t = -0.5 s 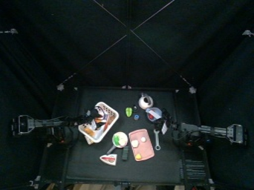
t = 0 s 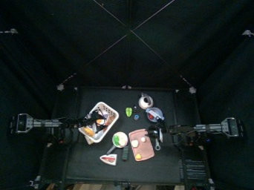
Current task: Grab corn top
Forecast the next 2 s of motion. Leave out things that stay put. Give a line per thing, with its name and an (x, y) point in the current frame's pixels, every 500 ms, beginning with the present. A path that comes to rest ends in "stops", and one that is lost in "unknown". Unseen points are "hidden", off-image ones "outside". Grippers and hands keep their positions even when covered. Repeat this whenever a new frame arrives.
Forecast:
robot's left gripper: (106, 123) (108, 129) stops
robot's right gripper: (148, 133) (143, 152) (140, 155) (139, 157) (138, 158)

